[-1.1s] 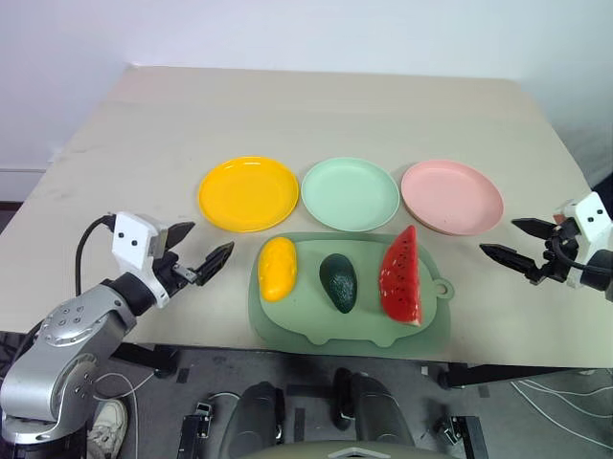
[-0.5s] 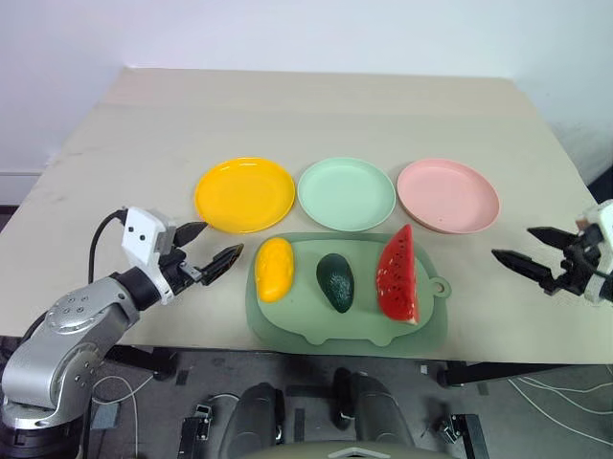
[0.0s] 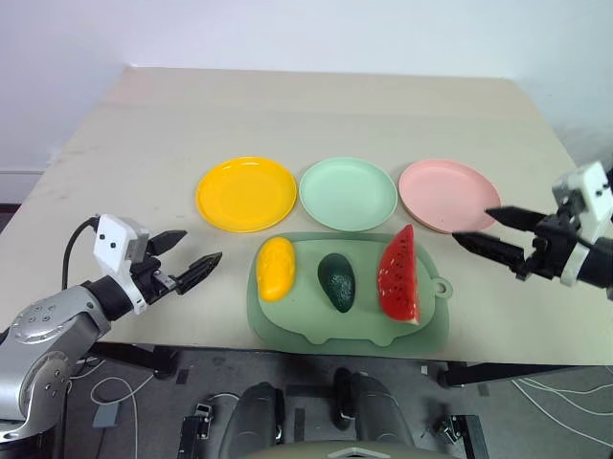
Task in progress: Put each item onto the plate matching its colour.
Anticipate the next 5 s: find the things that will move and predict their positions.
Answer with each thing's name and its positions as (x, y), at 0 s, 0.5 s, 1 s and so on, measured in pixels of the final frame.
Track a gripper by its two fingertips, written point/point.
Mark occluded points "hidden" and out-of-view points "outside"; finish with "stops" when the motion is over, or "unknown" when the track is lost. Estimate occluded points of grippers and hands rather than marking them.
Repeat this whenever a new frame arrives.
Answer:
red watermelon slice: (399, 277) (402, 275) (412, 263) (432, 216) (453, 187) (457, 188) stops
dark green avocado: (337, 281) (337, 281) (337, 281) (337, 281) (337, 281) (337, 281) (337, 281) (337, 281) (342, 273) (350, 227) (358, 191)
left gripper: (187, 231)/(222, 252) (201, 226)/(235, 246) (200, 225)/(235, 245) (196, 225)/(233, 245) (189, 226)/(227, 246) (188, 225)/(227, 244) (195, 223)/(232, 243) (193, 226)/(230, 246) (189, 225)/(226, 245) (185, 226)/(224, 246) (192, 229)/(232, 248)
right gripper: (485, 210)/(451, 233) (439, 228)/(406, 250) (421, 233)/(399, 259) (431, 195)/(413, 223) (447, 164)/(435, 194) (437, 175)/(411, 214) (360, 252)/(337, 282) (346, 257)/(323, 288) (345, 256)/(329, 286) (349, 211)/(334, 235) (359, 173)/(344, 197)

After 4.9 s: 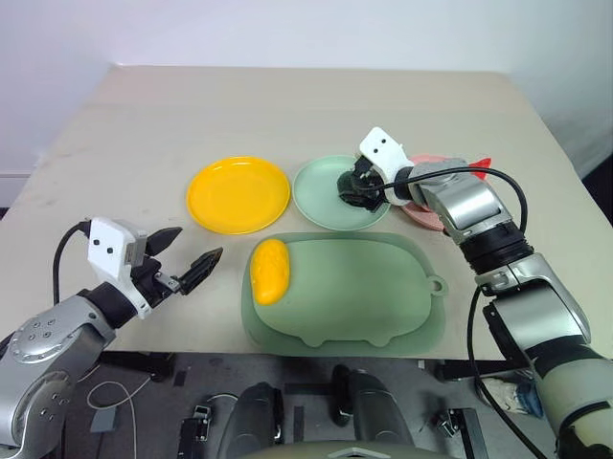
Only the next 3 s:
dark green avocado: (356, 190) (365, 195) stops
yellow mango: (276, 269) (276, 269) (277, 265) (280, 254) (268, 231) (253, 203) (244, 192)
left gripper: (182, 228)/(223, 248) (231, 235)/(270, 249) (254, 247)/(290, 259) (264, 251)/(294, 270) (251, 226)/(281, 241) (233, 197)/(264, 208) (193, 194)/(234, 201)
right gripper: (352, 174)/(339, 195) (383, 167)/(363, 205) (395, 167)/(371, 211) (390, 169)/(366, 214) (395, 179)/(370, 222) (401, 191)/(375, 232) (418, 205)/(391, 241)

